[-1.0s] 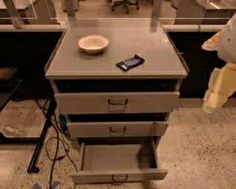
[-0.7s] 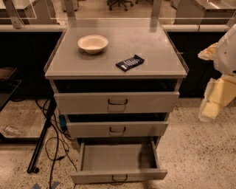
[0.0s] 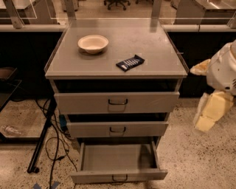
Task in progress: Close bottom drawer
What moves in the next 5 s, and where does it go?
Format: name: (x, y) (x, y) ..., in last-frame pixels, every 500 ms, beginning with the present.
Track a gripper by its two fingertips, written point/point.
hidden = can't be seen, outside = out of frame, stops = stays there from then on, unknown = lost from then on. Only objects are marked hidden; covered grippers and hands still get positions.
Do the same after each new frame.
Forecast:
robot gripper with yellow fingers: (191, 71)/(198, 131) (178, 103)/(180, 143) (173, 121)/(175, 139) (171, 130)/(172, 137) (168, 135)/(168, 142) (159, 154)/(159, 160) (157, 161)/(157, 166) (155, 164)/(156, 168) (153, 165)/(153, 169) (147, 168)/(148, 170) (146, 168)/(146, 171)

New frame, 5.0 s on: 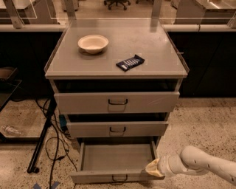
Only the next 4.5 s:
gray drawer with black handle: (118, 162) (118, 162) (118, 162) (118, 162) (118, 161) (119, 160) (118, 156) (118, 152) (118, 151) (118, 147)
robot gripper with yellow fingers: (146, 168)/(146, 171) (141, 173)/(142, 176) (138, 179)/(138, 181) (138, 180)/(138, 183) (137, 178)/(137, 185) (136, 173)/(134, 188) (135, 168)/(134, 181) (134, 163)/(134, 168) (134, 161)/(134, 164) (135, 149)/(133, 172)

